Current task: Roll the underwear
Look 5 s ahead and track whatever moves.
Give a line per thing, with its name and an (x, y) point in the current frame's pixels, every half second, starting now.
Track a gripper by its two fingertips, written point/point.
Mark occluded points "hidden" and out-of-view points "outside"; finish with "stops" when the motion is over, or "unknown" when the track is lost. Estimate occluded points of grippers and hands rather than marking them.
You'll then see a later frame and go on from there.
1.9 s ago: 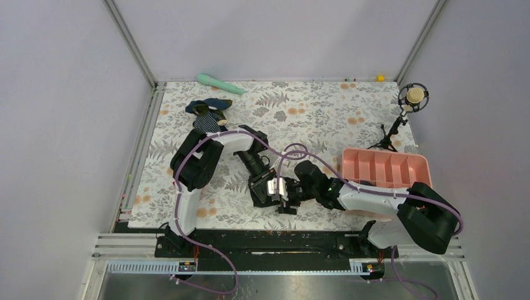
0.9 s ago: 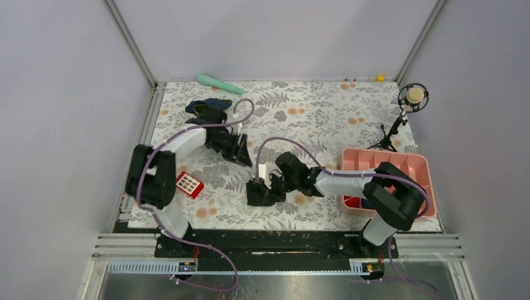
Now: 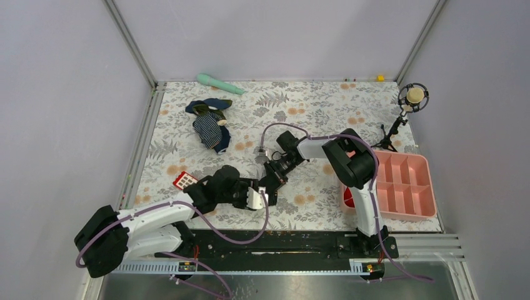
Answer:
black underwear: (264, 192) hidden hidden (260, 198) (262, 199) (267, 203) (270, 207) (269, 209) (267, 208) (265, 208) (262, 207)
robot's left gripper: (256, 186)/(255, 198) (260, 193)/(258, 203) (261, 196)/(260, 207) (262, 202)/(261, 203) (258, 204)/(258, 207) (263, 208)/(263, 211) (267, 212)/(268, 214) (268, 212)/(268, 212) (267, 211)/(268, 211) (265, 209)/(266, 209) (256, 181)/(262, 182)
robot's right gripper: (266, 196)/(266, 196) (267, 198)/(267, 198) (267, 199)/(267, 199) (267, 199)/(268, 199) (270, 164)/(281, 160) (303, 132)/(321, 110) (306, 194)/(307, 176) (294, 218)/(290, 204) (279, 215)/(274, 199) (273, 208)/(271, 200) (270, 208)/(268, 205)

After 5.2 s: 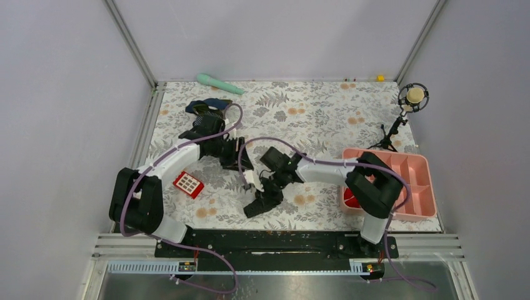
black underwear: (259, 206) (258, 202) (258, 201) (258, 200) (258, 200) (258, 200) (258, 200) (258, 199) hidden (305, 164) (353, 168)
robot's left gripper: (245, 170)/(253, 169) (236, 197)/(246, 192) (243, 197)/(254, 193) (252, 194)/(252, 194) (251, 196)/(251, 196) (251, 196)/(251, 196) (251, 196)/(252, 196) (250, 195)/(251, 195) (233, 179)/(243, 174) (220, 150)/(230, 146) (223, 152)/(232, 147)
robot's right gripper: (265, 208)/(264, 205) (264, 204)/(265, 203) (263, 203)/(265, 203) (263, 202)/(264, 203) (272, 194)/(280, 180) (274, 212)/(272, 188) (262, 216)/(256, 198) (256, 209)/(251, 193) (252, 194)/(252, 193) (294, 164)/(295, 163) (350, 164)/(353, 164)

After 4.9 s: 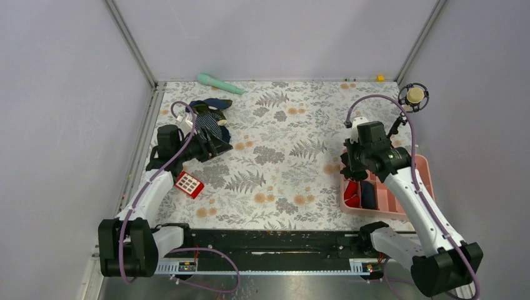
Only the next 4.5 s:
robot's left gripper: (223, 151)/(232, 146) (223, 158)/(232, 154) (213, 157)/(222, 151) (207, 151)/(215, 144) (207, 153)/(215, 146) (207, 154)/(216, 147) (208, 153)/(216, 146) (207, 153)/(215, 146) (200, 144)/(216, 138) (183, 92)/(205, 96)
robot's right gripper: (350, 163)/(352, 162) (349, 156)/(351, 156) (350, 159)/(352, 159) (349, 166)/(352, 166) (348, 165)/(351, 165) (347, 159)/(357, 160) (350, 170)/(350, 170) (348, 166)/(350, 167) (336, 142)/(358, 141) (330, 99)/(351, 104)

